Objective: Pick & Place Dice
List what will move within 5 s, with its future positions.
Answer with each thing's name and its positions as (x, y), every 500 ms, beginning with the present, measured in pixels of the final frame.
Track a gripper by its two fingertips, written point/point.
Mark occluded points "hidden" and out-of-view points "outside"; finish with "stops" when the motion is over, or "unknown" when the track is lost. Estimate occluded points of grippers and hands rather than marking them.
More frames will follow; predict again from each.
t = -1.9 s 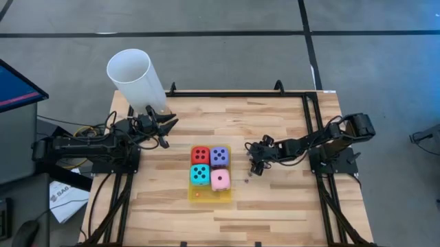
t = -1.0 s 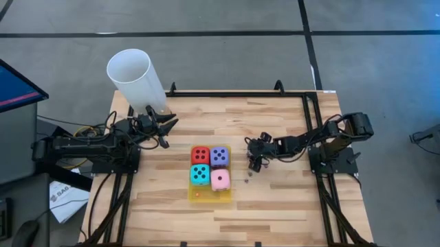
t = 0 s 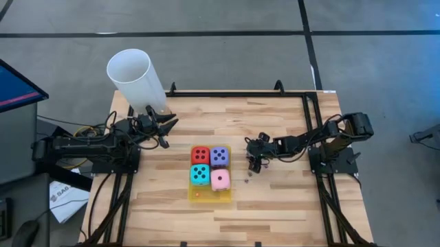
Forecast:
small dark blue die: (248, 155) (248, 155) (248, 155) (248, 155) (248, 155) hidden (221, 165) (217, 169) (212, 174) hidden (203, 196)
robot's right gripper: (246, 157)/(249, 149) (246, 157)/(248, 149) (246, 156)/(248, 150) (247, 155)/(248, 151) (247, 154)/(247, 152) (237, 158)/(238, 156) (222, 166)/(222, 163) (213, 178)/(213, 175) (214, 184)/(212, 176) (216, 185)/(213, 175) (217, 182)/(215, 173)

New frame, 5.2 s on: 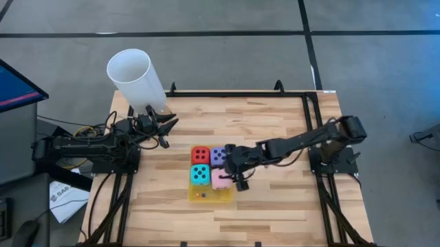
small lavender die: (266, 166) hidden hidden hidden hidden hidden hidden hidden hidden (223, 162) (219, 163)
robot's right gripper: (222, 178)/(220, 170) (246, 168)/(246, 167) (265, 162)/(265, 162) (268, 163)/(268, 163) (263, 165)/(268, 161) (263, 167)/(268, 162) (265, 168)/(268, 165) (266, 167)/(267, 165) (244, 167)/(244, 164) (224, 166)/(224, 164) (217, 161)/(217, 159)

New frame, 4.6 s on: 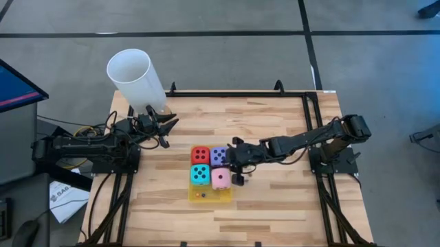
small lavender die: (223, 162) (218, 163) (213, 165) (210, 166) (210, 167) (210, 167) hidden hidden hidden hidden hidden
robot's left gripper: (177, 114)/(179, 118) (177, 114)/(179, 118) (177, 114)/(179, 118) (177, 114)/(179, 118) (177, 114)/(179, 118) (177, 114)/(179, 118) (177, 114)/(179, 118) (177, 114)/(179, 118) (177, 114)/(179, 118) (185, 131)/(185, 135) (193, 143)/(193, 147)
robot's right gripper: (222, 166)/(222, 164) (217, 162)/(217, 159) (210, 164)/(211, 161) (210, 168)/(210, 165) (211, 170)/(211, 166) (211, 171)/(212, 162) (214, 179)/(214, 169) (214, 180)/(213, 171) (217, 180)/(216, 170) (213, 178)/(212, 168) (213, 177)/(212, 167)

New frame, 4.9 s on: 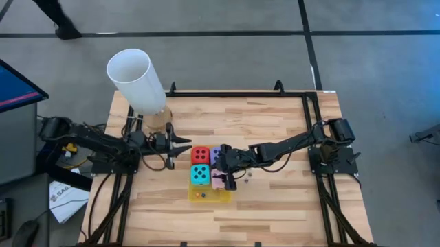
robot's left gripper: (192, 141)/(192, 146) (203, 153)/(203, 158) (215, 169)/(215, 173) (215, 167)/(215, 171) (215, 168)/(215, 172) (215, 167)/(215, 172) (217, 161)/(217, 165) (217, 160)/(217, 164) (217, 153)/(218, 157) stops
robot's right gripper: (213, 177)/(212, 167) (213, 177)/(212, 167) (213, 177)/(212, 167) (213, 177)/(212, 167) (213, 177)/(212, 167) (213, 177)/(212, 167) (213, 176)/(212, 167) (224, 169)/(225, 160) (245, 170)/(246, 162) (251, 171)/(250, 164) (250, 174)/(250, 167)

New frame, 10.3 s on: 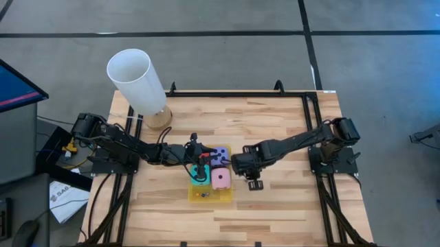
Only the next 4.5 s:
robot's left gripper: (217, 151)/(218, 155) (217, 151)/(218, 155) (211, 151)/(212, 155) (205, 155)/(206, 159) (205, 154)/(206, 159) (205, 154)/(206, 159) (205, 154)/(206, 159) (206, 154)/(206, 158) (206, 151)/(207, 156) (210, 156)/(211, 160)
robot's right gripper: (247, 175)/(247, 172) (243, 168)/(243, 165) (233, 163)/(232, 160) (215, 165)/(215, 162) (209, 167)/(209, 164) (212, 165)/(212, 161) stops

